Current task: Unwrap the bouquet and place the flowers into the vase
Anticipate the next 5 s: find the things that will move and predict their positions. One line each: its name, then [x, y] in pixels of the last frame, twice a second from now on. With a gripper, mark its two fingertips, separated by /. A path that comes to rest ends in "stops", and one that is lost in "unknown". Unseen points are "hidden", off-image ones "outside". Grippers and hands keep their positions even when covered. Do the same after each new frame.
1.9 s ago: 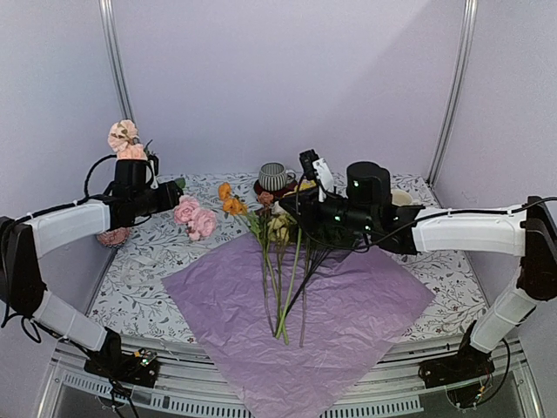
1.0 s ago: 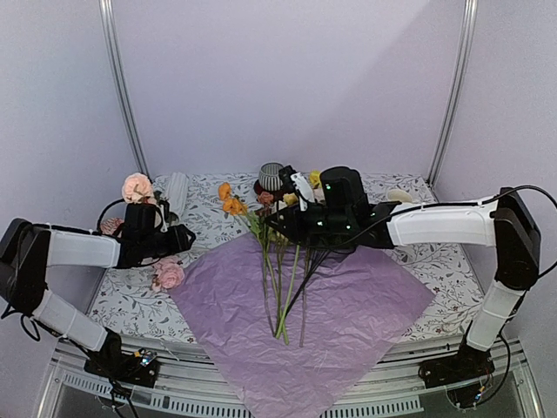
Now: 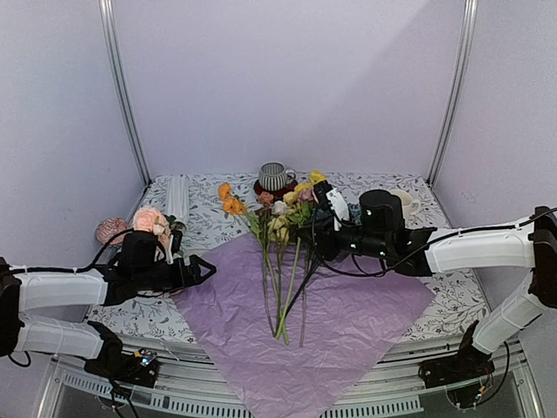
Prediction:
pink rose stem: [172, 273] [175, 276] [178, 278] [181, 278] [183, 279] [185, 280] [187, 280] [188, 280] [188, 280] [188, 279] [193, 257]
peach rose stem: [155, 228] [173, 239] [191, 249] [202, 258] [212, 268] [222, 277] [233, 286] [237, 290] [237, 290] [237, 289] [243, 268]
robot's left gripper: [195, 278]/[216, 270] [198, 289]/[213, 280] [225, 309]/[234, 298] [261, 326]/[272, 320] [238, 328]/[264, 329] [204, 264]/[228, 264] [160, 221]/[192, 234] [168, 216]/[192, 235] [171, 221]/[185, 235] [175, 222]/[178, 225] [177, 207]/[179, 208]
robot's right gripper: [297, 232]/[303, 227] [299, 234]/[306, 228] [294, 240]/[301, 234] [293, 242]/[299, 235] [287, 246]/[295, 238] [281, 256]/[289, 248] [285, 255]/[292, 246] [287, 256]/[295, 246] stops

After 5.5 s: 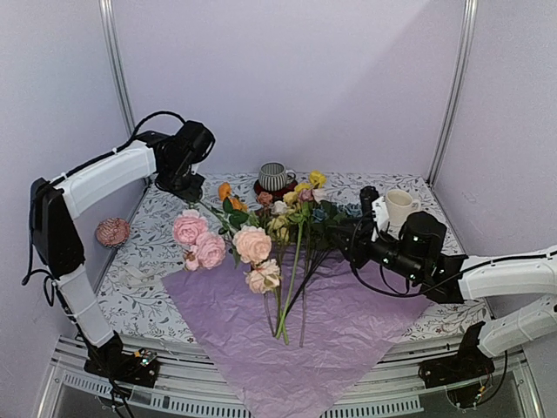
pink rose stem: [198, 235] [188, 209] [178, 191] [169, 165] [171, 137] [183, 127] stops
peach rose stem: [249, 247] [242, 214] [230, 193] [214, 161] [210, 125] [216, 102] [214, 97] stops
robot's left gripper: [179, 189]/[182, 190] [174, 178]/[176, 179] [171, 194]/[173, 193] [170, 185]/[175, 182] [172, 186]/[185, 175] [164, 168]/[180, 154] [137, 167]/[154, 154] [153, 236]/[169, 224] [152, 243]/[169, 228] [201, 263]/[216, 258] [239, 275]/[256, 272]
robot's right gripper: [328, 229]/[339, 222] [340, 221]/[352, 215] [337, 224]/[349, 219] [335, 227]/[347, 221] [335, 227]/[347, 221] [334, 228]/[346, 222] [334, 228]/[346, 222] [316, 232]/[327, 225] [289, 245]/[298, 244] [276, 266]/[286, 266] [275, 272]/[285, 273]

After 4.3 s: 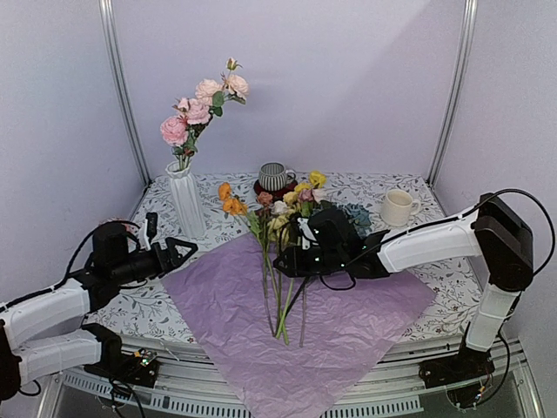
rust and white rose stem: [270, 242] [270, 242] [270, 242] [270, 242] [270, 242] [268, 242] [267, 242] [264, 244] [262, 239] [258, 232] [242, 208]
robot's left gripper: [183, 256]/[197, 247] [228, 278]/[245, 276] [246, 274]/[263, 272] [252, 276]/[267, 274] [261, 276]/[272, 274] [262, 273]/[271, 273] [259, 274]/[268, 273] [250, 280]/[262, 280] [260, 279]/[264, 279] [252, 266]/[253, 266] [233, 260]/[233, 260]
robot's right gripper: [275, 264]/[284, 264] [276, 269]/[285, 269] [275, 274]/[283, 275] [277, 271]/[283, 272] [278, 270]/[284, 271] [291, 256]/[297, 257] [294, 250]/[300, 251] [296, 249]/[303, 250] [299, 249]/[305, 250] [311, 232]/[318, 232] [328, 213]/[335, 212]

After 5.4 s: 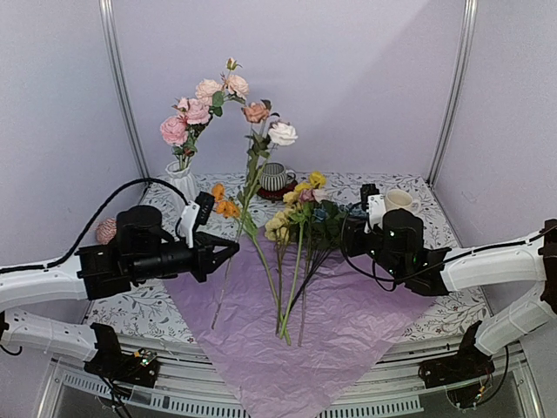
rust and white rose stem: [255, 179] [120, 72] [104, 63] [97, 51] [106, 40] [127, 59] [143, 84] [152, 112] [158, 131] stops
robot's left gripper: [238, 247]/[238, 247] [153, 152]/[153, 152] [111, 119]/[112, 118] [127, 114]/[128, 114] [130, 89]/[130, 89] [154, 108]/[154, 108] [163, 138]/[163, 138] [159, 147]/[174, 147] [146, 154]/[169, 152] [144, 195]/[169, 187] [184, 242]/[200, 236]
robot's right gripper: [341, 219]/[349, 218] [341, 218]/[349, 217] [340, 220]/[347, 219] [338, 224]/[345, 222] [338, 225]/[345, 222] [337, 222]/[345, 220] [337, 222]/[345, 219] [336, 221]/[345, 218] [334, 225]/[343, 221] [321, 229]/[330, 224] [308, 249]/[316, 249]

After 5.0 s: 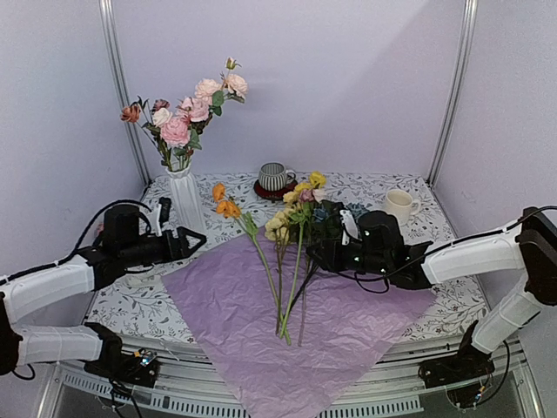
pale yellow rose spray: [280, 244] [280, 244] [280, 244] [283, 241] [267, 209] [250, 176] [187, 104] [111, 67] [109, 66] [113, 67] [122, 69]
robot's left gripper: [189, 245]/[206, 240] [249, 277]/[264, 276] [275, 277]/[287, 276] [282, 275]/[284, 275] [263, 252]/[264, 251] [239, 237]/[240, 237] [191, 212]/[193, 213] [136, 150]/[137, 150] [138, 134]/[139, 134] [140, 134]/[141, 134] [151, 152]/[152, 153]
robot's right gripper: [307, 251]/[315, 250] [297, 265]/[306, 267] [297, 271]/[305, 272] [296, 269]/[304, 271] [308, 236]/[317, 237] [329, 209]/[339, 207] [339, 227]/[348, 224] [338, 227]/[348, 225] [337, 230]/[347, 227] [336, 229]/[346, 226] [315, 229]/[324, 222]

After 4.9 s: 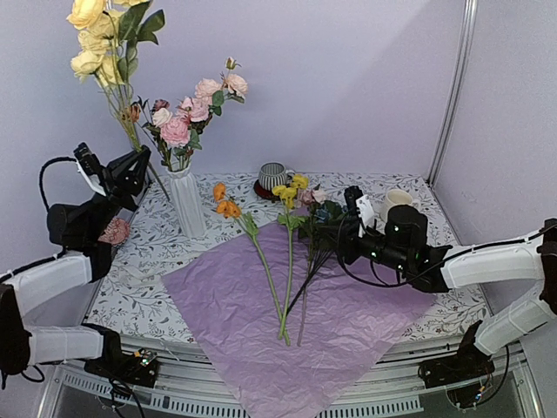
pale yellow rose spray: [116, 68] [171, 77] [227, 87] [224, 87] [220, 96] [213, 107] [205, 119] [182, 117] [137, 104] [103, 88] [97, 65]
robot's left gripper: [148, 149]/[148, 150] [197, 194]/[197, 195] [226, 202]/[226, 203] [227, 197]/[226, 204] [213, 186]/[215, 206] [227, 198]/[223, 215] [223, 195]/[219, 205] [220, 196]/[219, 200] [209, 193]/[209, 193] [143, 144]/[143, 144] [124, 111]/[124, 111]
robot's right gripper: [319, 231]/[328, 224] [252, 244]/[259, 224] [230, 256]/[236, 238] [227, 255]/[228, 254] [245, 266]/[245, 265] [248, 278]/[248, 276] [252, 285]/[252, 284] [254, 289]/[255, 287] [270, 279]/[277, 261] [317, 225]/[330, 214] [316, 224]/[329, 213]

